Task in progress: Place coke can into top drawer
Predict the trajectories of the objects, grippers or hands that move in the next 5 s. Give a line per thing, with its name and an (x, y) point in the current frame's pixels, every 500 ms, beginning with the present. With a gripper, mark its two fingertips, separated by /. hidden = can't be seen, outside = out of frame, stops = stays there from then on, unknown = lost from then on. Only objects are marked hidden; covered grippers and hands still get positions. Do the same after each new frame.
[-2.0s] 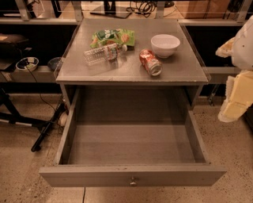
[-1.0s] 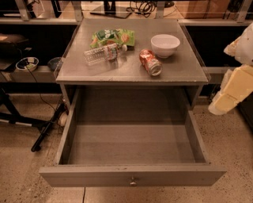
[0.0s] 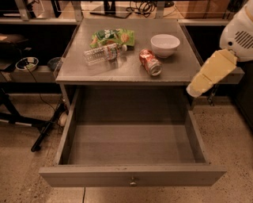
robot gripper with yellow fingers: (191, 92)/(195, 82) (189, 90)/(192, 81) (185, 87)/(188, 78) (175, 77)/(179, 69) (170, 68)/(174, 61) (165, 64)/(169, 57) (160, 65)/(163, 58) (147, 64)/(150, 57) (141, 63)/(145, 56) (140, 62)/(144, 55) (140, 61)/(144, 54)

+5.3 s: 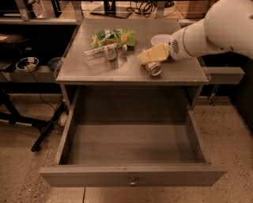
red coke can: (150, 62) (150, 62) (150, 62) (150, 62) (150, 62) (150, 62) (150, 62) (149, 62) (144, 61) stops
robot gripper with yellow fingers: (140, 60)/(144, 53) (138, 61)/(142, 55) (137, 64)/(144, 57) (136, 66)/(148, 60) (136, 67)/(149, 61) (133, 69)/(153, 63) (128, 70)/(155, 65) (130, 70)/(154, 64) (136, 68)/(151, 63) (137, 67)/(151, 62) (136, 68)/(149, 62)

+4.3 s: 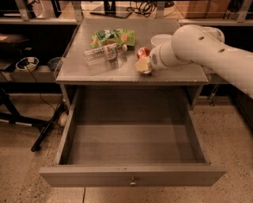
red coke can: (144, 61) (143, 61) (140, 60) (136, 58) (132, 56) (132, 55) (139, 54) (154, 57) (160, 64) (161, 65) (169, 75)
robot gripper with yellow fingers: (137, 67)/(151, 62) (137, 68)/(150, 62) (136, 66)/(148, 60) (136, 64)/(145, 57) (136, 61)/(143, 54) (140, 60)/(147, 51) (150, 59)/(156, 49) (162, 64)/(170, 53) (166, 72)/(174, 61) (166, 74)/(175, 63) (172, 86)/(184, 75)

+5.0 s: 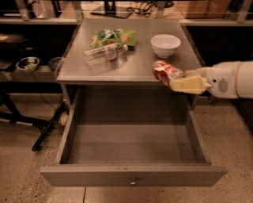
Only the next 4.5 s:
red coke can: (169, 75) (169, 87) (165, 98) (160, 106) (156, 117) (161, 126) (166, 133) (170, 137) (171, 138) (173, 139)
robot gripper with yellow fingers: (172, 86)/(184, 75) (171, 98)/(182, 88) (167, 108)/(178, 99) (161, 116)/(173, 107) (157, 124)/(168, 115) (158, 131)/(169, 122) (162, 137)/(173, 129) (165, 141)/(177, 134) (167, 141)/(180, 134) (168, 141)/(185, 134)

